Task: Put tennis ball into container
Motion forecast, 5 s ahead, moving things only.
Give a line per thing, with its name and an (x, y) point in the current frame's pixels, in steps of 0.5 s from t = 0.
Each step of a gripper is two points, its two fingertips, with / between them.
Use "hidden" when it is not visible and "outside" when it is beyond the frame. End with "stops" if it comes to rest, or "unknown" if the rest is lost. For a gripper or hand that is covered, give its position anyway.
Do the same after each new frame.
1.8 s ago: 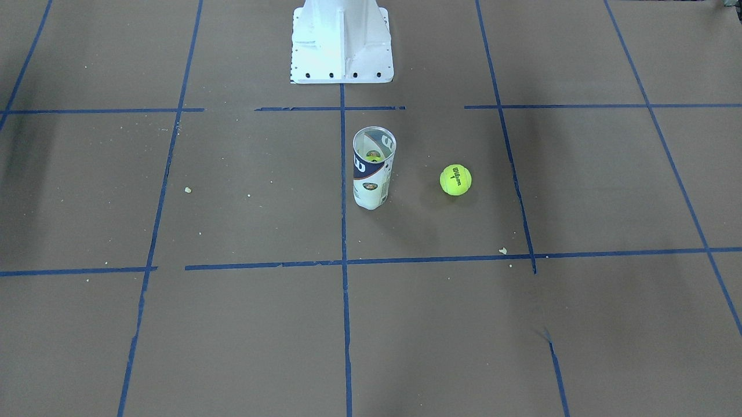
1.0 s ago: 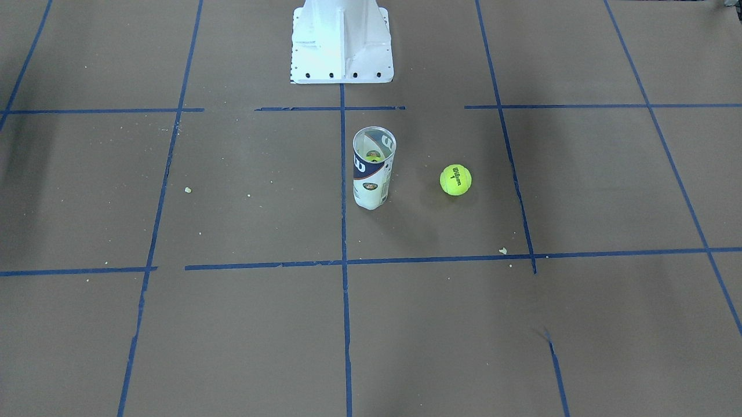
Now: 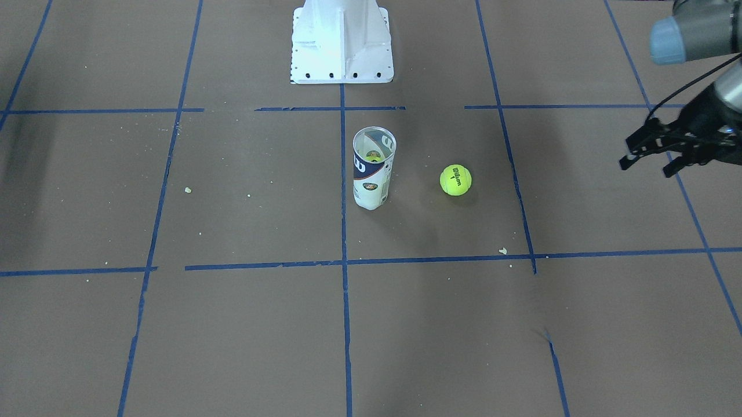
yellow tennis ball: (456, 180) (456, 180) (456, 180) (456, 180) (456, 180) (454, 177) (447, 165) (439, 153) (428, 139) (386, 130) (371, 131)
robot's left gripper: (660, 174)/(619, 167) (518, 172)/(480, 175) (476, 172)/(440, 179) (475, 174)/(438, 181) (474, 176)/(438, 183) (473, 179)/(439, 186) (466, 182)/(441, 186) (467, 165)/(441, 172) (439, 142)/(416, 153) (388, 129)/(366, 143) (380, 129)/(358, 144)

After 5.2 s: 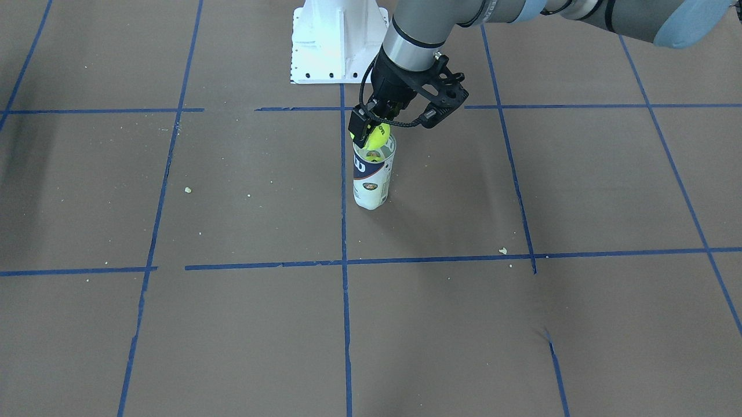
yellow tennis ball: (371, 132) (373, 137) (374, 143) (374, 149) stops
robot's left gripper: (381, 130)/(359, 145) (385, 132)/(363, 147) (391, 125)/(358, 146) (426, 139)/(391, 157) (551, 170)/(508, 179) (730, 170)/(681, 168) outside outside outside outside outside

